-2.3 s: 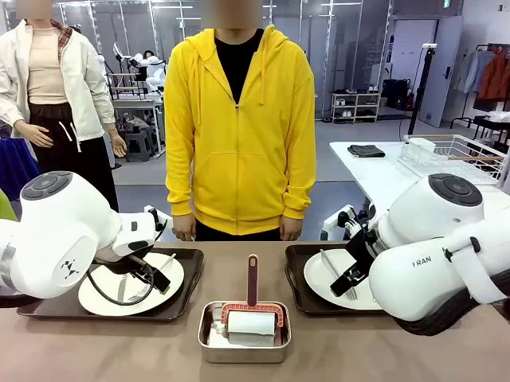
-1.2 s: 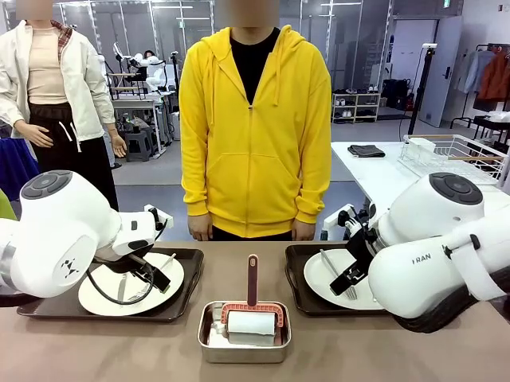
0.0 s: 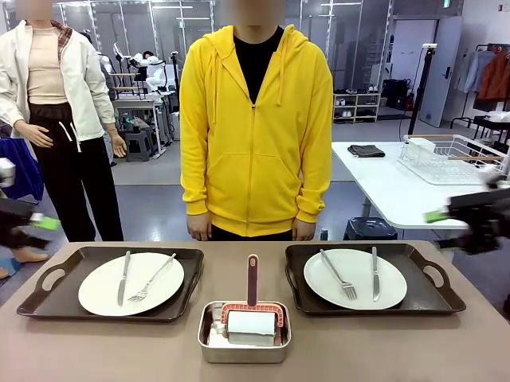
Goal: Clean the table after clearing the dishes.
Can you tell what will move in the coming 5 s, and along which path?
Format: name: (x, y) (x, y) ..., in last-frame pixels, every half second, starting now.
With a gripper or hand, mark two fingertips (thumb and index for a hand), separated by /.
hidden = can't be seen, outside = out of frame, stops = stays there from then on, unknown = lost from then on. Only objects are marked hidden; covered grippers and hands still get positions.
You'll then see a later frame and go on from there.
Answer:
dark brown tray: (113, 284) (113, 284) (113, 284) (113, 284) (115, 281) (158, 253) (263, 209) (340, 183) (368, 175) (380, 172) (384, 170)
white plate: (131, 284) (131, 284) (131, 284) (131, 284) (133, 281) (171, 251) (266, 205) (335, 179) (360, 170) (374, 167) (379, 166)
silver knife: (124, 279) (124, 279) (124, 279) (124, 279) (125, 277) (162, 249) (258, 206) (332, 180) (357, 172) (372, 169) (378, 168)
silver fork: (151, 280) (151, 280) (151, 280) (151, 280) (152, 278) (188, 248) (274, 202) (339, 177) (363, 168) (374, 164) (378, 163)
hand on the left: (210, 235)/(206, 241) (207, 232)/(203, 239) (178, 227)/(175, 233) (96, 241)/(85, 251) (52, 257)/(50, 269) (91, 241)/(90, 254) (220, 205)/(219, 220) (338, 188)/(336, 199) (385, 182)/(382, 190) (394, 177)/(397, 185) (387, 172)/(392, 177)
hand on the right: (293, 236)/(297, 244) (297, 237)/(302, 246) (294, 238)/(298, 247) (245, 248)/(251, 264) (206, 248)/(212, 272) (224, 226)/(229, 243) (288, 175)/(291, 192) (329, 147)/(328, 161) outside outside outside
robot's left gripper: (59, 230)/(53, 246) outside outside outside outside outside outside (63, 162)/(52, 157) (178, 195)/(180, 174) (230, 237)/(240, 213) (226, 227)/(235, 203)
robot's right gripper: (430, 244)/(420, 218) outside outside stops

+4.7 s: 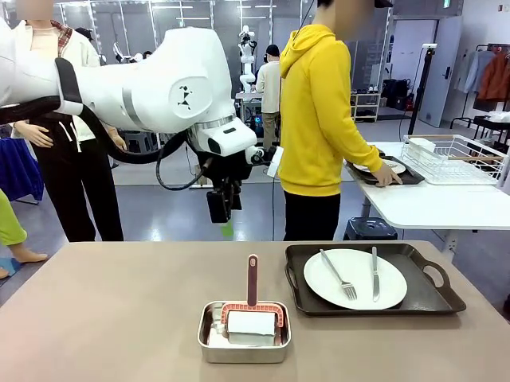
pink lint roller: (252, 302) (252, 302) (252, 302) (252, 302) (252, 302) (252, 302) (245, 295) (228, 276) (210, 258) (176, 259) (180, 265)
silver knife: (378, 168) (378, 168) (378, 163) (378, 143) (384, 123) (387, 120) (392, 122) (406, 132) (419, 142) (415, 143) (414, 143)
dark gray cloth: (366, 150) (365, 150) (365, 148) (371, 133) (386, 127) (388, 124) (385, 124) (372, 126) (359, 127) (355, 126) hidden
hand on the left: (394, 176)/(402, 183) (382, 170)/(386, 174) (372, 163)/(378, 166) (378, 146)/(383, 150) (384, 121)/(387, 126) (378, 123)/(381, 128) (384, 125)/(387, 130) (402, 133)/(405, 137) (419, 140)/(423, 143) (396, 152)/(401, 154) (368, 166)/(374, 168)
robot's left gripper: (229, 233)/(238, 209) (230, 229)/(238, 206) (248, 248)/(251, 229) (257, 263)/(261, 245) (255, 281)/(259, 265) (252, 286)/(253, 282) (253, 284)/(253, 283) (249, 282)/(250, 279) (209, 233)/(205, 231) (159, 242)/(152, 244) (164, 246)/(157, 248)

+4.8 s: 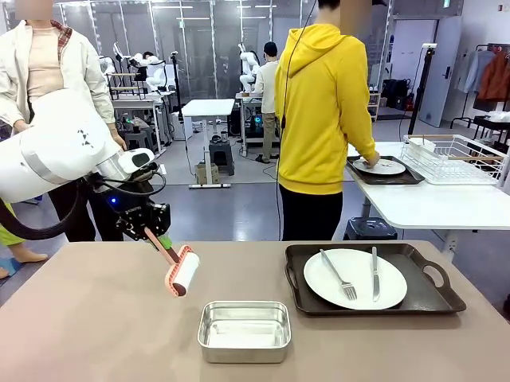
pink lint roller: (175, 266) (186, 263) (173, 272) (159, 280) (111, 284) (64, 287) (30, 284) (18, 268) (17, 263) (56, 265) (122, 265)
white plate: (379, 166) (379, 166) (379, 166) (379, 166) (379, 166) (379, 166) (379, 166) (379, 166) (379, 166) (380, 162) (380, 155)
silver fork: (378, 163) (380, 165) (381, 145) (381, 126) (379, 130) hidden (411, 109) (416, 126) (422, 142) stops
dark gray cloth: hidden hidden hidden (382, 131) (380, 134) (373, 132) (363, 130) (357, 134) (356, 143) (361, 145) (371, 142)
hand on the left: (367, 164)/(371, 167) (371, 168)/(377, 169) (374, 147)/(379, 150) (378, 126)/(380, 131) (375, 132)/(377, 137) (379, 136)/(381, 141) (400, 121)/(402, 126) (413, 125)/(416, 128) (398, 153)/(404, 156) (387, 161)/(392, 165) (385, 152)/(387, 158)
robot's left gripper: (166, 246)/(159, 248) (177, 245)/(170, 248) (181, 259)/(175, 263) (150, 264)/(143, 267) (98, 268)/(92, 272) (50, 272)/(44, 276) (3, 274)/outside outside outside (1, 245)/outside (78, 187)/(74, 186)

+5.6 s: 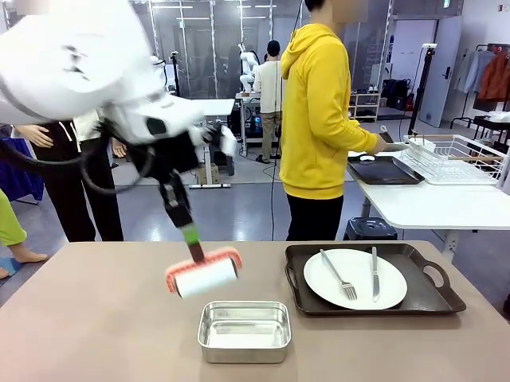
pink lint roller: (202, 264) (230, 282) (241, 294) (241, 300) (241, 308) (241, 319) (241, 324) stops
white plate: (381, 146) (380, 144) (395, 139) (420, 131) (445, 127) (461, 137) (457, 142) stops
dark gray cloth: (382, 139) (382, 138) (379, 139) (372, 143) (366, 146) (359, 144) hidden (353, 145) (364, 144) (366, 148) (365, 150)
hand on the left: (384, 142)/(382, 150) (380, 138)/(378, 146) (399, 130)/(398, 137) (433, 117)/(434, 124) (462, 108)/(465, 113) (469, 114)/(474, 116) (469, 121)/(474, 126) (463, 138)/(464, 145) (379, 177)/(375, 185) (351, 190)/(346, 198) (342, 193)/(337, 200)
hand on the right: outside outside outside outside (376, 141)/(371, 149) outside outside outside (363, 135)/(364, 143) outside outside
robot's left gripper: (196, 241)/(196, 235) (236, 271)/(237, 264) (242, 280)/(243, 274) (244, 288)/(245, 280) (239, 277)/(242, 255) (236, 271)/(238, 249) (237, 273)/(238, 252) (237, 273)/(238, 252) (237, 273)/(238, 252) (214, 238)/(214, 236) (65, 216)/(77, 239)

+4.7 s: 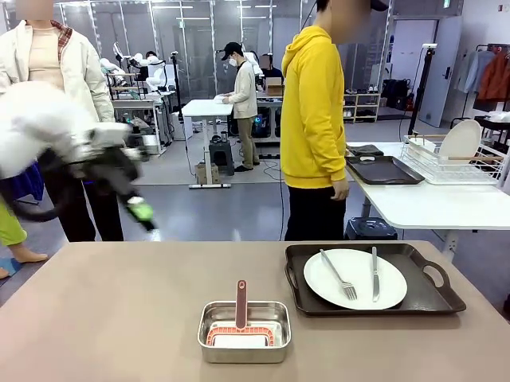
dark brown tray: (372, 279) (372, 279) (372, 279) (372, 279) (372, 279) (372, 279) (372, 279) (342, 260) (299, 218) (299, 187) (338, 177)
white plate: (355, 279) (355, 279) (355, 279) (355, 279) (355, 279) (355, 279) (355, 279) (331, 261) (291, 218) (285, 190) hidden
silver fork: (339, 277) (339, 277) (339, 277) (339, 277) (339, 277) (339, 277) (339, 277) (316, 259) (280, 217) (275, 189) hidden
silver knife: (375, 275) (375, 275) (375, 275) (375, 275) (375, 275) (375, 275) (375, 275) (353, 259) (307, 216) (292, 188) hidden
hand on the left: (347, 193)/(342, 200) (339, 193)/(333, 200) (309, 193)/(304, 199) (216, 199)/(213, 206) (191, 210)/(189, 217) (211, 223)/(210, 231) (278, 251)/(271, 274) (275, 240)/(269, 261) (248, 205)/(244, 222) (251, 180)/(247, 197) outside
hand on the right: outside outside (325, 185)/(329, 189) (282, 197)/(284, 203) (282, 211)/(283, 219) (309, 228)/(312, 236) (430, 251)/(443, 268) (395, 236)/(401, 245) (344, 201)/(346, 210) (325, 172)/(328, 180) outside
robot's left gripper: (158, 220)/(163, 230) (17, 213)/(29, 240) outside outside stops
robot's right gripper: outside outside outside outside outside outside outside outside outside (457, 231)/(441, 204) (381, 219)/(359, 207)

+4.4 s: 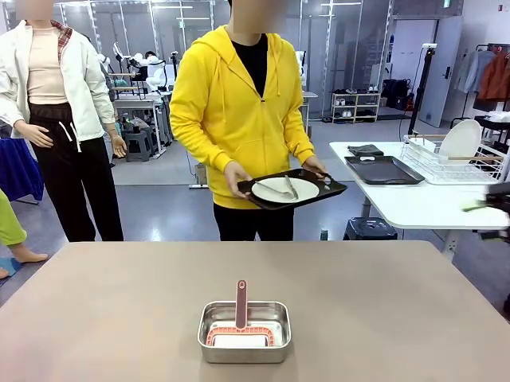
dark brown tray: (292, 189) (330, 179) (368, 168) (377, 168) (382, 168) (384, 168) (384, 168) hidden hidden hidden (384, 168)
white plate: (285, 190) hidden hidden (378, 168) (383, 168) (385, 169) (385, 169) hidden hidden hidden hidden
silver fork: (275, 189) hidden hidden hidden (380, 169) (380, 169) (380, 169) hidden hidden hidden hidden
silver knife: (292, 188) hidden hidden hidden hidden hidden hidden hidden (385, 121) (375, 122) (371, 122)
dark gray cloth: (365, 150) hidden hidden hidden hidden hidden hidden (368, 124) (383, 125) (378, 126) (378, 123)
hand on the left: (251, 180)/(247, 197) outside outside outside (376, 178)/(381, 184) (381, 171)/(385, 174) (381, 169)/(385, 174) outside (385, 122)/(387, 126) (376, 124)/(378, 130) (373, 123)/(375, 129)
hand on the right: (325, 172)/(328, 180) outside outside outside outside outside outside outside (365, 111)/(370, 117) outside outside
robot's right gripper: (479, 236)/(464, 207) (393, 220)/(372, 205) (329, 230)/(309, 229) (309, 243)/(291, 246) (311, 241)/(293, 244) (286, 237)/(279, 246) (251, 258)/(249, 267) (246, 274)/(244, 281) (245, 287)/(243, 290) (243, 290)/(239, 290) (243, 300)/(240, 299)

